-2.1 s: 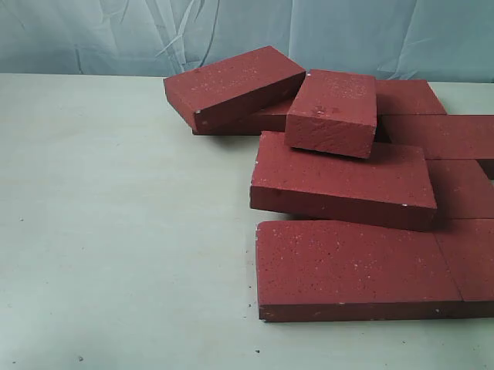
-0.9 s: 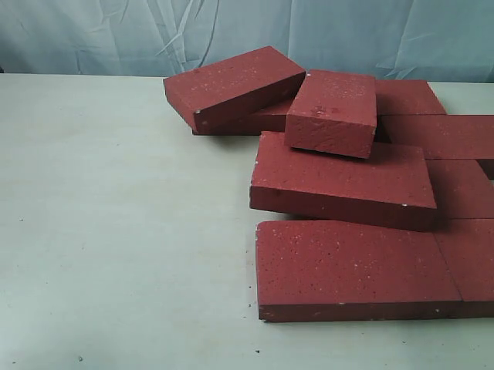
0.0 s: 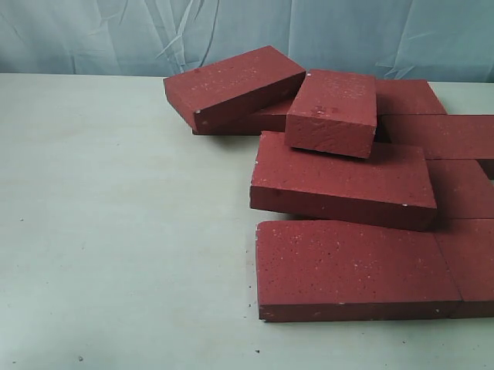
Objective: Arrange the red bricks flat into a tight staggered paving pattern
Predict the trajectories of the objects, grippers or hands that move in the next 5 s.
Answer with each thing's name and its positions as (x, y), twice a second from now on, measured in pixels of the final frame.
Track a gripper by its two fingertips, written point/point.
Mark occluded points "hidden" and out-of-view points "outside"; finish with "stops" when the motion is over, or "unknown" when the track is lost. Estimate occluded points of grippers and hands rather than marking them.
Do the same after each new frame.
robot's left gripper: outside outside outside outside outside outside (156, 65)/(157, 65) (234, 63)/(234, 63) (264, 84)/(264, 84) (281, 98)/(281, 98) (295, 107)/(295, 107)
robot's right gripper: outside (491, 153)/(491, 153) (455, 143)/(455, 143) (454, 112)/(454, 112) (459, 98)/(459, 99) (440, 82)/(440, 82) (432, 87)/(432, 87) (419, 97)/(419, 97) (401, 112)/(401, 112) (388, 116)/(388, 116) (380, 115)/(380, 115)

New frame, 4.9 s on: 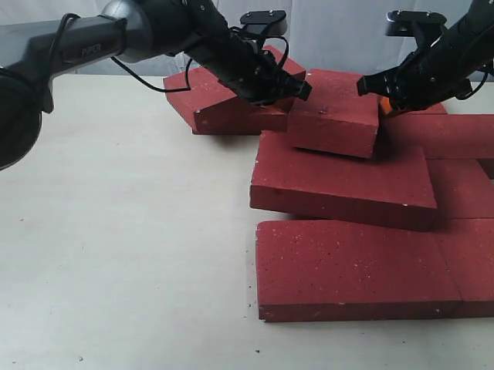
speckled red brick: (334, 113) (343, 106) (343, 83) (289, 88) (220, 111) (151, 168) (145, 215) (142, 234) stops
smooth red brick: (342, 180) (342, 180) (333, 176) (333, 178) (333, 178) (333, 178) (333, 178) (333, 178) (333, 178) (333, 178) (289, 180)
robot's left gripper: (294, 107)/(294, 107) (301, 96)/(302, 97) (300, 64)/(300, 64) (257, 68)/(257, 68) (180, 91)/(181, 91) (95, 172)/(95, 172) (62, 177)/(87, 189) (61, 167)/(63, 168) (81, 163)/(81, 163) (85, 160)/(86, 160) (87, 156)/(87, 156)
robot's right gripper: (381, 115)/(381, 115) (383, 108)/(383, 108) (389, 89)/(389, 89) (345, 89)/(345, 89) (279, 113)/(279, 113) (196, 175)/(197, 175) (195, 204)/(196, 204) (235, 174)/(235, 174) (460, 131)/(460, 131) (432, 157)/(432, 157) (376, 164)/(376, 164)

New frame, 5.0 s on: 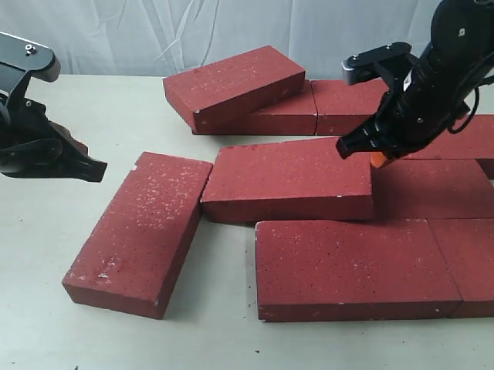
speckled red brick: (138, 234) (136, 233) (128, 233) (99, 236) stops
smooth red brick: (289, 180) (284, 180) (270, 181) (228, 185) (216, 183) (216, 183) (216, 183) (222, 173) (225, 166) (227, 157) (227, 157)
robot's left gripper: (87, 156)/(87, 156) (87, 156)/(88, 156) (91, 155)/(91, 155) (91, 152)/(92, 152) (99, 167)/(100, 167) (107, 170)/(107, 170) (107, 168)/(108, 168) (107, 167)/(108, 167) (117, 168)/(118, 168) (133, 155)/(134, 155) (125, 160)/(126, 160)
robot's right gripper: (376, 164)/(376, 164) (353, 150)/(353, 149) (394, 161)/(394, 161) (308, 179)/(308, 179) (214, 212)/(214, 212) (197, 217)/(197, 217) (213, 226)/(213, 226) (232, 208)/(232, 208) (226, 193)/(226, 193) (233, 181)/(233, 181) (303, 128)/(304, 128)

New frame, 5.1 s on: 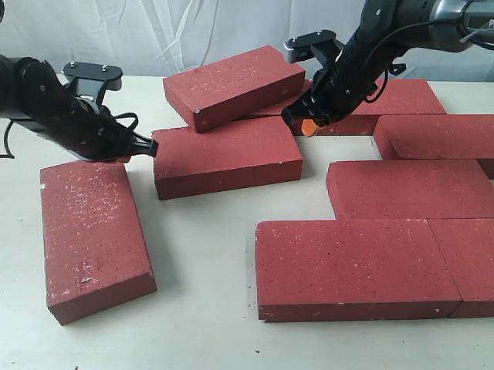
smooth red brick: (227, 157) (229, 157) (232, 157) (236, 156) (241, 155) (245, 154) (255, 152) (256, 149) stops
robot's left gripper: (129, 157)/(130, 157) (142, 155)/(142, 155) (154, 161)/(154, 161) (161, 151)/(161, 151) (152, 165)/(152, 165) (170, 157)/(171, 157) (179, 154)/(179, 154) (159, 158)/(160, 158) (162, 172)/(163, 172) stops
robot's right gripper: (304, 134)/(304, 134) (304, 139)/(304, 139) (303, 149)/(303, 149) (320, 149)/(320, 149) (322, 142)/(322, 142) (327, 143)/(327, 143) (315, 142)/(315, 142) (270, 171)/(270, 171) (266, 165)/(266, 165) (281, 169)/(281, 169) (265, 146)/(265, 146)

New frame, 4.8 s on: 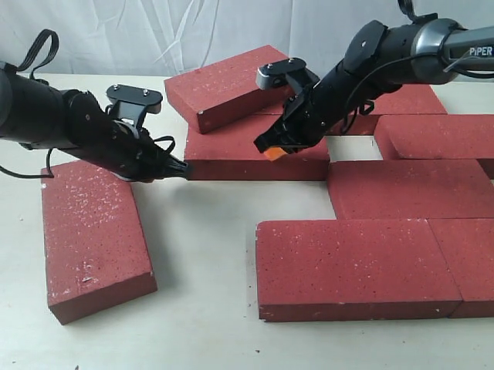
smooth red brick: (256, 147) (256, 147) (259, 147) (271, 147) (284, 147) (302, 147) (314, 147) (317, 147) (320, 147) stops
robot's left gripper: (164, 174)/(164, 174) (146, 164)/(146, 164) (161, 147)/(161, 147) (193, 150)/(193, 150) (216, 152)/(217, 152) (232, 147)/(232, 147) (249, 147)/(249, 147) (255, 149)/(255, 149) (255, 151)/(255, 151) (224, 160)/(229, 160) (205, 142)/(205, 142)
robot's right gripper: (268, 156)/(268, 156) (277, 145)/(277, 145) (359, 127)/(359, 127) (335, 119)/(335, 119) (336, 119)/(336, 119) (340, 121)/(340, 121) (355, 125)/(355, 125) (358, 123)/(359, 123) (358, 123)/(358, 123) (354, 124)/(354, 124) (357, 119)/(357, 119)

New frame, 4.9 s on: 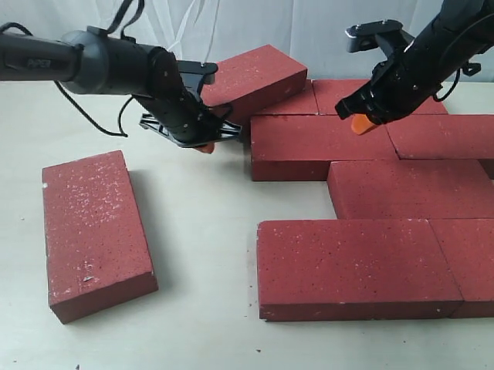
speckled red brick: (96, 236) (96, 236) (96, 236) (96, 236) (96, 236) (96, 236) (107, 205) (115, 182) stops
robot's left gripper: (210, 148)/(211, 148) (169, 142)/(169, 142) (61, 155)/(61, 155) outside outside outside outside outside (27, 122)/(27, 122) (78, 119)/(78, 119) (104, 136)/(104, 136)
robot's right gripper: (356, 128)/(356, 128) (344, 111)/(344, 111) (272, 157)/(272, 157) (97, 323)/(97, 323) outside (27, 339)/(27, 339) (109, 280)/(109, 280) (196, 190)/(196, 190) (255, 200)/(255, 200) (327, 163)/(327, 163) (380, 155)/(381, 155)

